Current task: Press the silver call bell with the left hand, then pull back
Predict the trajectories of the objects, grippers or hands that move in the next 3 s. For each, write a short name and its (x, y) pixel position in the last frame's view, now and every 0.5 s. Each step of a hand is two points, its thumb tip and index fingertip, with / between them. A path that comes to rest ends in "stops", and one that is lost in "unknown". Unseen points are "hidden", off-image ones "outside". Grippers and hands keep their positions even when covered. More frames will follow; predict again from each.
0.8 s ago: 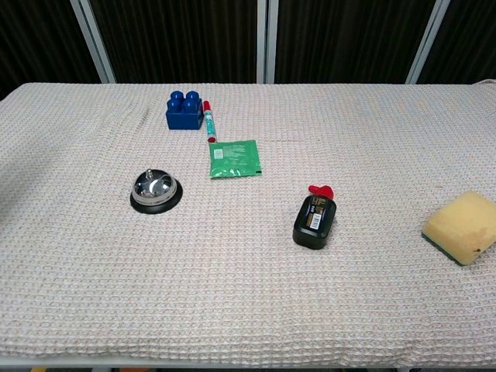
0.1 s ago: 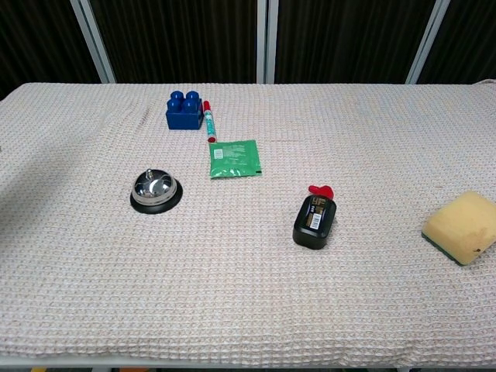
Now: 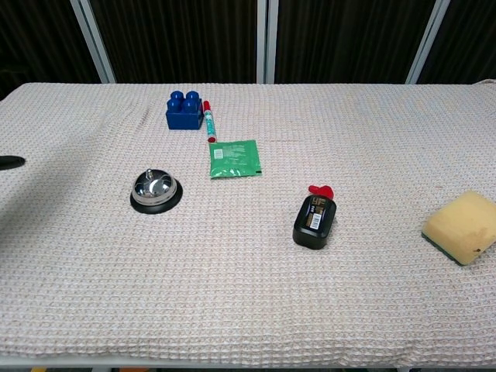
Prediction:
left robot hand: (24, 161)/(22, 71) (135, 184)/(143, 130) (170, 201)/(175, 147) (168, 202)/(173, 148) (169, 208)/(173, 153) (166, 215)/(171, 161) (108, 166)/(111, 112)

